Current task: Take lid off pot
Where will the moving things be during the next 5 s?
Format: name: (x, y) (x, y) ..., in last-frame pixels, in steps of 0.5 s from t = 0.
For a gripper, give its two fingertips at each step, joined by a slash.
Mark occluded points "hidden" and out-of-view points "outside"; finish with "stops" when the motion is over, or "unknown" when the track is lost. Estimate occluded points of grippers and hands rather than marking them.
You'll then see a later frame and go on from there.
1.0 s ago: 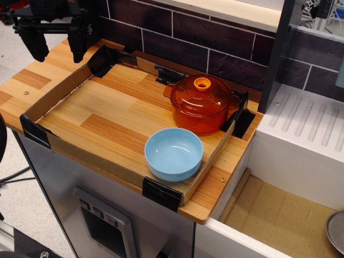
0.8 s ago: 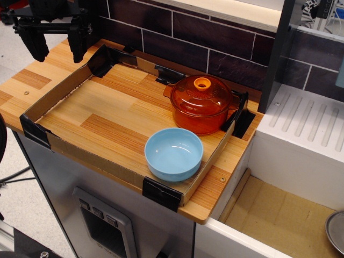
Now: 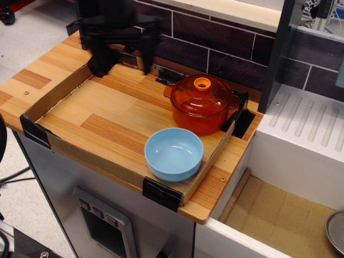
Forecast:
transparent orange pot lid: (201, 95) (201, 95) (201, 95) (201, 95) (203, 94) (192, 61) (180, 28) (117, 44) (97, 73) (96, 84) (97, 103)
black robot gripper: (103, 73)/(147, 73) (148, 77)/(192, 77) (175, 82)/(218, 83) (186, 90)/(224, 91) (193, 89)/(217, 90) (180, 55)/(204, 53) (166, 21)/(191, 17) (101, 37)/(125, 33) (82, 67)/(102, 64) (83, 79)/(103, 78) (77, 83)/(112, 83)

